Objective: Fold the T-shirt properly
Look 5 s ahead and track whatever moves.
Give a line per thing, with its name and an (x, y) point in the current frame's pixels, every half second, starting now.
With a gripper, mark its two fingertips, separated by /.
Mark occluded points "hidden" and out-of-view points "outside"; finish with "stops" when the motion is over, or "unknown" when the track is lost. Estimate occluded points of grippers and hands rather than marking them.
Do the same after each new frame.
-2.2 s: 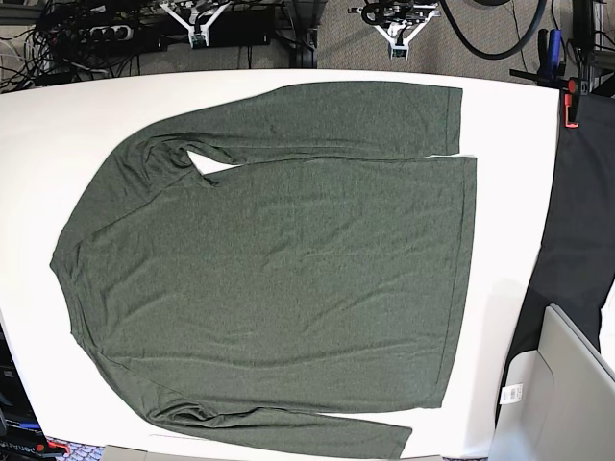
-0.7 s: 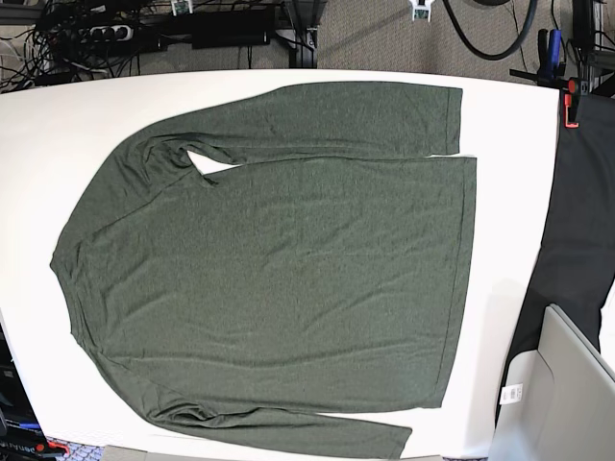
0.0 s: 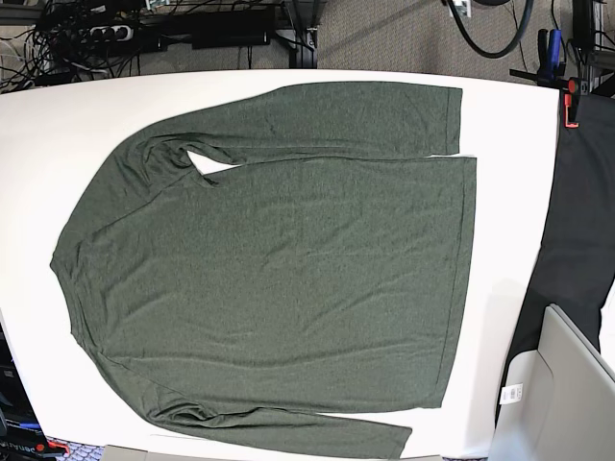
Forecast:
robot's left gripper: (453, 5)/(452, 5) (471, 32)/(470, 32) (462, 82)/(461, 82) (451, 101)/(443, 101) (472, 106)/(461, 105) (465, 93)/(449, 96) (466, 97)/(452, 102) (458, 88)/(445, 94) (450, 95)/(438, 100) (427, 95)/(415, 100) (423, 109)/(423, 109)
robot's right gripper: outside (119, 33)/(118, 33) (118, 52)/(116, 52) (117, 67)/(115, 67) (113, 74)/(112, 74) (114, 76)/(112, 76) (114, 75)/(113, 76) (114, 76)/(112, 76) (114, 76)/(112, 76) (113, 76)/(112, 76) (113, 81)/(112, 82)

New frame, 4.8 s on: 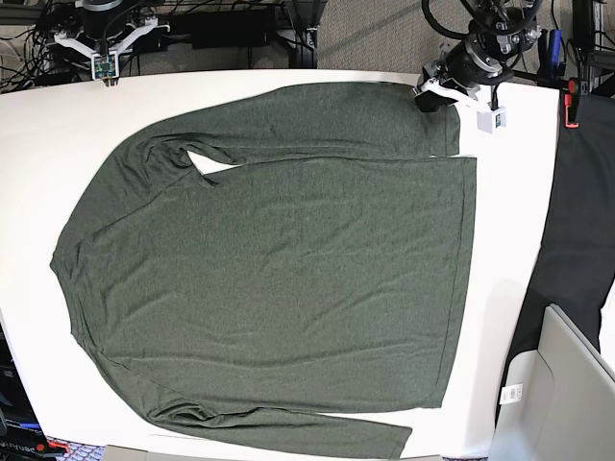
dark green long-sleeved T-shirt: (275, 269) (275, 269) (276, 268) (277, 268) (277, 268) (277, 268) (276, 265) (266, 254) (257, 246) stops
robot's left gripper: (422, 106)/(421, 106) (424, 99)/(423, 99) (434, 98)/(433, 98) (435, 95)/(434, 96) (435, 95)/(434, 95) (435, 95)/(434, 96) (435, 94)/(434, 95) (464, 79)/(463, 79) (480, 74)/(480, 74) (436, 86)/(430, 87) (437, 90)/(423, 91)
robot's right gripper: (114, 76)/(112, 76) (115, 93)/(109, 94) (136, 131)/(117, 128) (130, 131)/(117, 123) (135, 149)/(125, 140) (140, 165)/(133, 156) (144, 144)/(143, 143) (108, 115)/(108, 114) (109, 105)/(108, 104) (109, 110)/(108, 109) (108, 113)/(107, 112)

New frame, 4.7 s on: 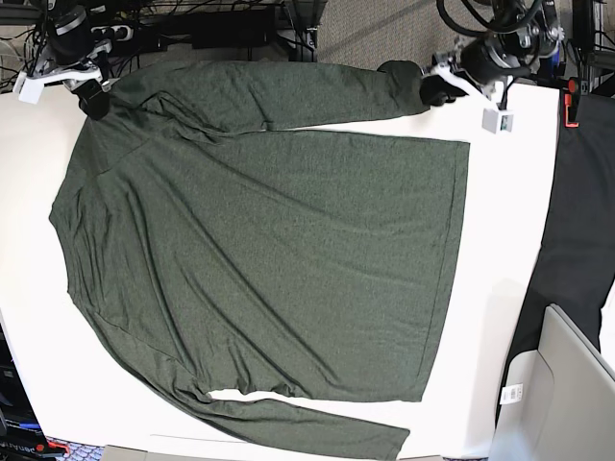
dark green long-sleeved T-shirt: (257, 246) (257, 246) (256, 246) (257, 245) (258, 245) (260, 254) (261, 277) (262, 280) stops
robot's left gripper: (435, 95)/(425, 96) (435, 87)/(422, 88) (414, 88)/(401, 90) (415, 91)/(415, 91) (450, 85)/(449, 85) (453, 123)/(452, 123) (456, 187)/(456, 188) (455, 202)/(454, 202) (458, 187)/(446, 189) (470, 145)/(452, 147) (457, 137)/(441, 142)
robot's right gripper: (108, 113)/(107, 112) (108, 113)/(107, 112) (108, 114)/(107, 113) (108, 113)/(107, 112) (118, 104)/(117, 104) (121, 127)/(120, 126) (101, 164)/(100, 164) (97, 198)/(96, 197) (118, 188)/(108, 180) (116, 178)/(105, 171) (117, 173)/(105, 167)

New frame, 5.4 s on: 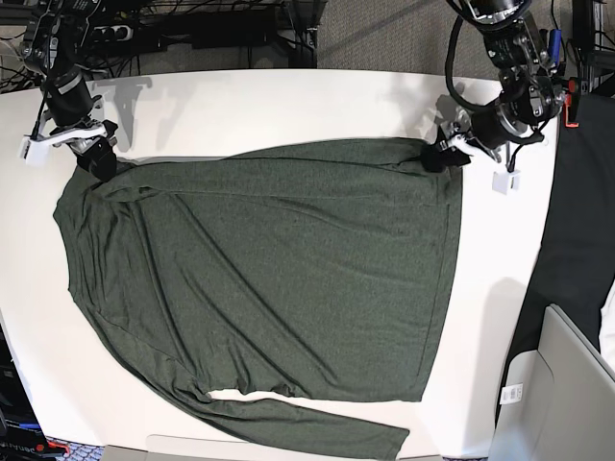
dark green long-sleeved T-shirt: (262, 282) (262, 282) (262, 282) (262, 282) (262, 281) (264, 281) (265, 279) (267, 254) (268, 228) (266, 226) (265, 250)
robot's left gripper: (442, 153)/(427, 158) (436, 162)/(435, 163) (444, 156)/(443, 157) (444, 156)/(443, 157) (444, 156)/(443, 157) (445, 149)/(443, 150) (447, 142)/(446, 143) (463, 117)/(461, 118) (478, 93)/(476, 93) (489, 101)/(487, 101) (489, 170)/(488, 170)
robot's right gripper: (117, 173)/(105, 167) (108, 163)/(97, 157) (122, 142)/(114, 132) (98, 151)/(92, 141) (104, 148)/(102, 136) (103, 159)/(102, 147) (109, 144)/(109, 143) (89, 115)/(88, 115) (79, 93)/(79, 92) (56, 106)/(56, 105) (51, 150)/(51, 149)

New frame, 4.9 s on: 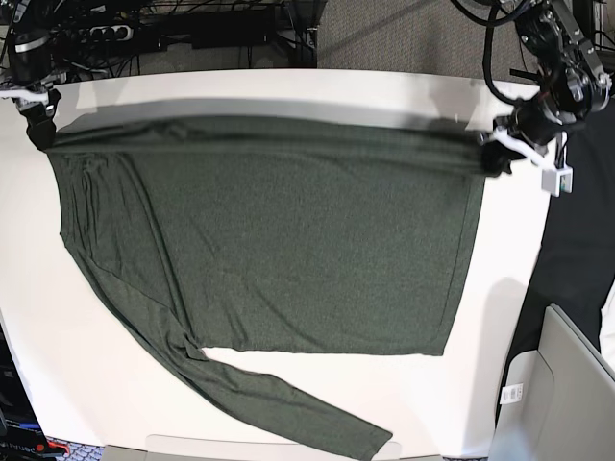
robot's left gripper: (490, 158)/(488, 159) (482, 170)/(479, 171) (484, 179)/(477, 182) (488, 162)/(474, 167) (496, 141)/(478, 145) (495, 144)/(476, 149) (478, 153)/(455, 157) (482, 130)/(470, 143) (477, 146)/(465, 160) (450, 149)/(447, 152) (450, 143)/(450, 144)
robot's right gripper: (51, 144)/(50, 143) (63, 166)/(62, 165) (58, 192)/(55, 187) (60, 165)/(57, 159) (62, 155)/(59, 150) (69, 151)/(64, 143) (70, 149)/(64, 138) (70, 148)/(64, 138) (69, 148)/(63, 138) (70, 143)/(64, 133) (60, 141)/(58, 127)

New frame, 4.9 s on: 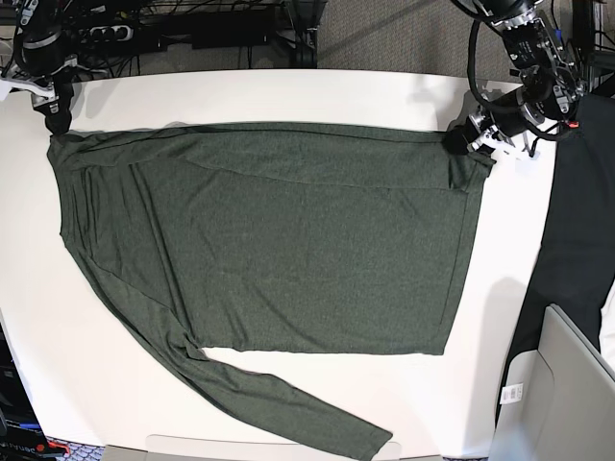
dark green long-sleeved T-shirt: (266, 251) (267, 249) (269, 246) (267, 234) (267, 219) stops
robot's left gripper: (450, 144)/(449, 145) (451, 144)/(450, 144) (451, 143)/(450, 144) (460, 118)/(459, 119) (465, 103)/(464, 103) (469, 101)/(465, 103) (474, 97)/(463, 103) (484, 85)/(470, 91) (520, 76)/(507, 83) (537, 136)/(522, 142) (504, 210)/(487, 213)
robot's right gripper: (67, 134)/(64, 120) (63, 149)/(64, 134) (72, 144)/(72, 143) (61, 117)/(62, 116) (58, 108)/(58, 106) (58, 107)/(59, 106) (60, 108)/(61, 99) (54, 102)/(55, 91) (41, 98)/(40, 87) (18, 145)/(11, 137) outside

